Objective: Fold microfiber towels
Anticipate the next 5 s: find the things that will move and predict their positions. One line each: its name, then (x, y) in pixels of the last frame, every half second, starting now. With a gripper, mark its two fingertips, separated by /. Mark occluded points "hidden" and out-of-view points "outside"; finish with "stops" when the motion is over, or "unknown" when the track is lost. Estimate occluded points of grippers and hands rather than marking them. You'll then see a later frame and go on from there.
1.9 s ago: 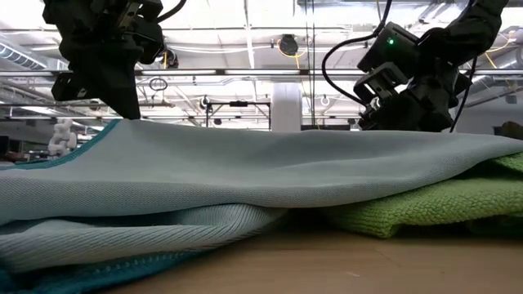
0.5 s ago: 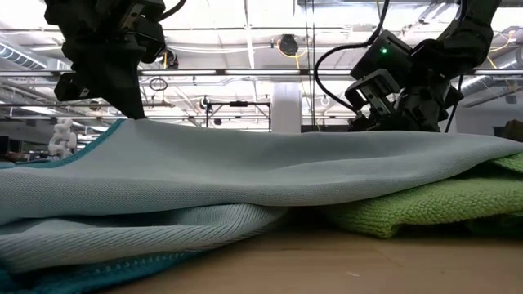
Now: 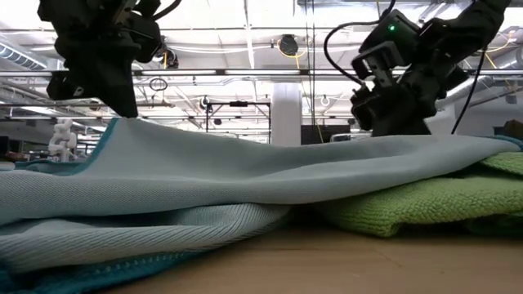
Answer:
light blue towel with teal trim: (252, 167) (255, 166) (260, 170) (265, 175) (270, 179) stops
robot's left gripper: (130, 118)/(130, 118) (139, 119)/(139, 119) (150, 124)/(150, 123) (126, 135)/(139, 128) (140, 139)/(157, 130) (149, 145)/(161, 137) (232, 48)/(242, 25) (261, 11)/outside outside (289, 34)/outside (329, 59)/(356, 23)
robot's right gripper: (372, 149)/(372, 150) (409, 171)/(409, 171) (416, 178)/(416, 178) (389, 144)/(403, 160) (396, 135)/(413, 153) (439, 100)/(459, 128) (467, 86)/(474, 118) (502, 64)/(505, 103) outside (499, 88)/outside (478, 102)/(514, 134)

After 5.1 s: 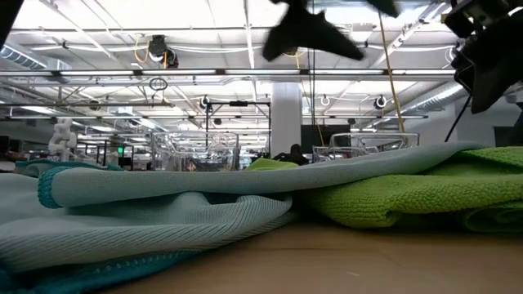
light blue towel with teal trim: (270, 179) (270, 179) (271, 179) (273, 179) (276, 178) (280, 178) (282, 177) (282, 177) (283, 178) (283, 178) (289, 177)
robot's left gripper: (360, 55)/(390, 16) (381, 67)/(412, 32) (384, 95)/(416, 66) (419, 102)/(465, 65) (403, 121)/(448, 88) (395, 128)/(440, 95) (391, 131)/(436, 97) (372, 145)/(413, 116) (371, 146)/(411, 118) stops
robot's right gripper: (477, 113)/(512, 143) (492, 151)/outside (493, 153)/outside (486, 140)/(518, 171) outside outside outside outside outside outside (520, 146)/(520, 146)

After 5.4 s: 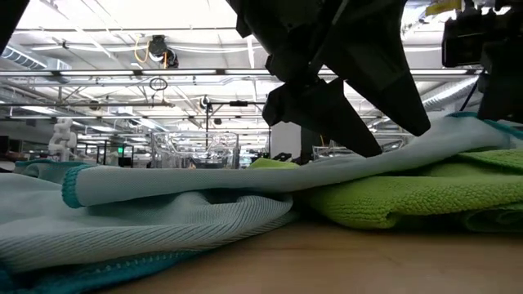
robot's left gripper: (368, 149)/(406, 124) (357, 156)/(392, 134) (352, 157)/(387, 136) (348, 159)/(383, 139) (348, 159)/(382, 139) (312, 184)/(337, 180) (263, 223)/(284, 227) (251, 90)/(268, 65) (230, 87)/(245, 72) (168, 108)/(189, 105) (168, 110)/(189, 108)
robot's right gripper: (481, 121)/(481, 121) (519, 133)/(521, 151) outside outside (521, 168)/outside outside outside outside (488, 146)/(520, 165) (459, 182)/(492, 198) (463, 197)/(480, 207)

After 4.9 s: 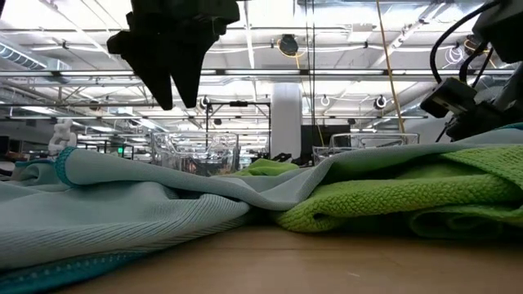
light blue towel with teal trim: (291, 181) (291, 181) (291, 181) (301, 175) (301, 175) (301, 175) (301, 175) (301, 175) (300, 174) (295, 169) (291, 168)
robot's left gripper: (166, 109)/(188, 107) (151, 111)/(172, 113) (153, 116)/(173, 116) (197, 128)/(217, 123) (219, 130)/(221, 121) (206, 160)/(199, 149) (195, 174)/(182, 165) (189, 185)/(180, 179) (182, 176)/(182, 176) (173, 126)/(173, 126) (124, 113)/(124, 113)
robot's right gripper: (459, 194)/(483, 209) (459, 192)/(460, 192) (435, 153)/(436, 153) (396, 110)/(396, 110) (406, 114)/(406, 114) (407, 111)/(407, 111) (409, 109)/(409, 109) (409, 109)/(409, 109) (412, 108)/(412, 108) (408, 109)/(408, 109) (389, 106)/(389, 106)

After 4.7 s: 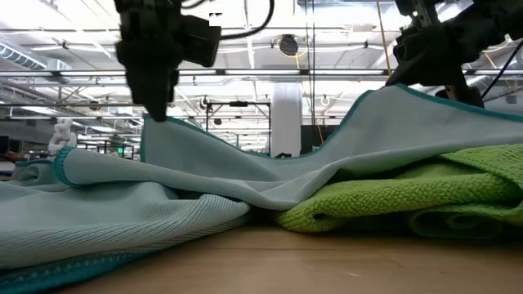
light blue towel with teal trim: (293, 167) (289, 168) (286, 170) (286, 174) (286, 177) stops
robot's left gripper: (156, 120)/(156, 119) (144, 119)/(144, 119) (155, 131)/(155, 131) (149, 95)/(149, 95) (170, 105)/(170, 105) (175, 110)/(176, 105) (151, 105)/(160, 89) (125, 75)/(118, 37) (38, 110)/outside (43, 116)/outside (39, 118)/outside
robot's right gripper: (387, 88)/(387, 88) (385, 111)/(385, 111) (388, 122)/(388, 122) (389, 119)/(389, 119) (392, 123)/(392, 123) (389, 119)/(396, 129) (425, 102)/(438, 127) (487, 64)/(478, 100) outside outside outside

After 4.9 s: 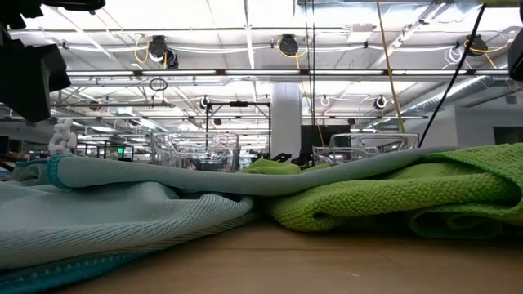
light blue towel with teal trim: (286, 181) (286, 181) (286, 181) (301, 176) (312, 175) (316, 176) (317, 178) (315, 179) (315, 176) (315, 161) (325, 152)
robot's left gripper: (40, 117)/outside (36, 119)/outside (64, 124)/(30, 70) (76, 125)/(49, 74) (74, 126)/(53, 73) (47, 179)/outside (104, 183)/(83, 152) (85, 175)/(77, 147) (137, 167)/(138, 147) (109, 180)/(109, 180) (155, 104)/(155, 104)

